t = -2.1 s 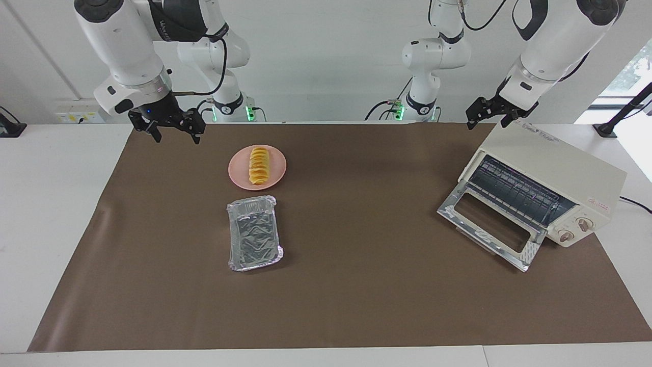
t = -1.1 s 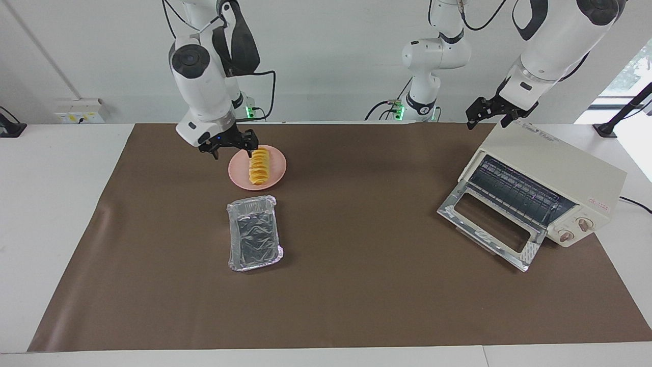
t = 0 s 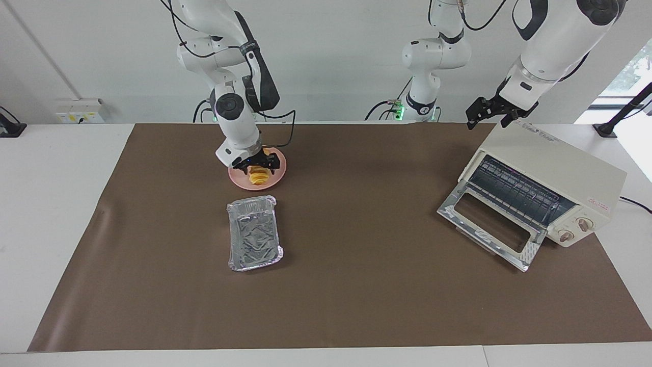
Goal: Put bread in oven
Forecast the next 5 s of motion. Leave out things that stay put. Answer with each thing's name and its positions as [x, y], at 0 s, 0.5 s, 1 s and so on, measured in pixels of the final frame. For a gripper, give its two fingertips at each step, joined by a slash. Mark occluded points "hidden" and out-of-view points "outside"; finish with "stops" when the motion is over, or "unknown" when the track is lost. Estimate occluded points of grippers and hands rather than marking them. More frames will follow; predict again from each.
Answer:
yellow ridged bread: [259, 165] [265, 164] [257, 163] [250, 186] [253, 210] [260, 227] [265, 236] [265, 238] [272, 237] [291, 235] [331, 230]
foil tray: [255, 233] [255, 233] [255, 233] [255, 233] [255, 233] [256, 233] [258, 233] [259, 234] [267, 233] [287, 231] [328, 226]
robot's right gripper: [247, 173]/[272, 173] [261, 171]/[268, 171] [254, 165]/[258, 165] [245, 204]/[248, 204] [257, 234]/[260, 233] [257, 238]/[262, 237] [227, 240]/[256, 235] [227, 243]/[255, 238] [235, 243]/[244, 242] [257, 241]/[257, 241] [325, 225]/[326, 225]

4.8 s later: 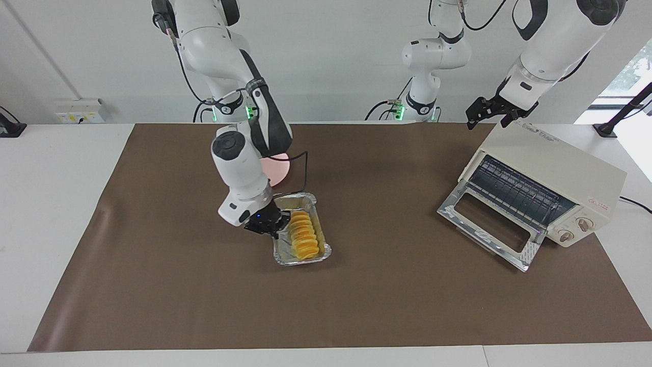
yellow ridged bread: [303, 234] [373, 224] [377, 231] [376, 231] [376, 231] [376, 231] [376, 231] [376, 231] [376, 231] [399, 228] [488, 227]
foil tray: [300, 229] [370, 220] [375, 225] [373, 225] [373, 225] [373, 225] [373, 225] [373, 225] [373, 225] [397, 222] [483, 221]
robot's left gripper: [472, 127]/[503, 124] [472, 127]/[503, 124] [472, 127]/[503, 124] [472, 128]/[504, 125] [437, 143]/[471, 145] [351, 202]/[382, 205] [331, 215]/[360, 216] [339, 219]/[358, 220] [350, 220]/[350, 220] [380, 213]/[381, 213] [463, 221]/[464, 221]
robot's right gripper: [298, 231]/[299, 231] [348, 227]/[349, 227] [341, 228]/[353, 226] [285, 204]/[318, 200] [192, 160]/[228, 158] [163, 156]/[198, 156] [157, 155]/[191, 157] [152, 154]/[187, 155] stops

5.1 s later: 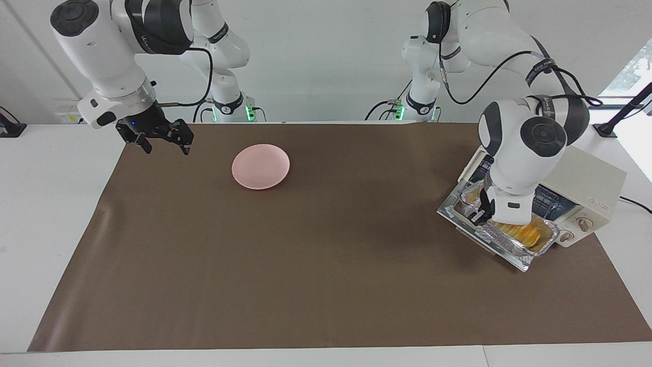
yellow ridged bread: [515, 227] [520, 220] [515, 206] [521, 198] [523, 192] stops
foil tray: [509, 221] [515, 212] [511, 202] [518, 196] [521, 191] stops
robot's left gripper: [477, 221]/[477, 221] [489, 214]/[489, 213] [491, 203]/[491, 203] [500, 199]/[500, 198] [503, 196]/[504, 196] [499, 199]/[507, 189] [498, 207]/[520, 189] [512, 185]/[544, 178] [514, 145]/[547, 144] [511, 128]/[543, 128] [501, 131]/[535, 132]

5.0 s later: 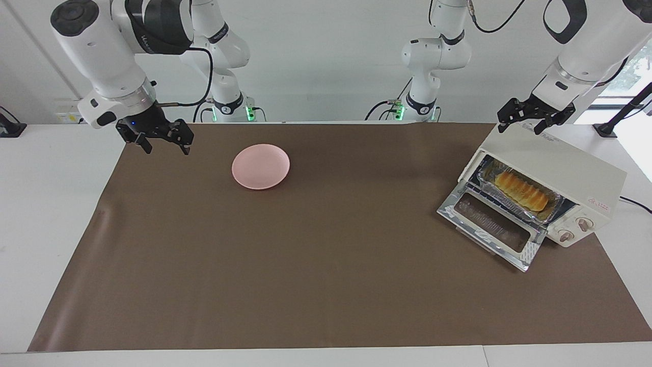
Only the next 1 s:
robot's left gripper: [501, 131]/[535, 132] [480, 135]/[516, 139] [481, 140]/[517, 142]

